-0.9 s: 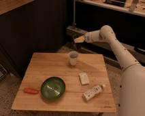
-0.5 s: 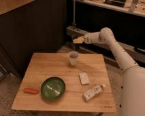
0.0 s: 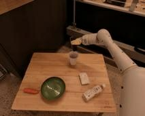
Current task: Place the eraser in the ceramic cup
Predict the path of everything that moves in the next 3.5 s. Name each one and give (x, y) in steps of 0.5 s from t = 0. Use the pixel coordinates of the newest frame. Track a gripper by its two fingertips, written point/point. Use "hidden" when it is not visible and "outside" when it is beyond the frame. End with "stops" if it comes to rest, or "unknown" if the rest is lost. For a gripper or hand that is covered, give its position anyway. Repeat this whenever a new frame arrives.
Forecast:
black eraser: (74, 44) (73, 46) (73, 47) (73, 48) (73, 48) (73, 49) (73, 53) (73, 56)
robot's right gripper: (74, 41)/(75, 41) (73, 42)/(74, 42) (73, 44)/(74, 43) (73, 45)/(74, 44) (73, 45)/(74, 45) (71, 47)/(76, 44) (70, 48)/(77, 43) (70, 48)/(78, 43)

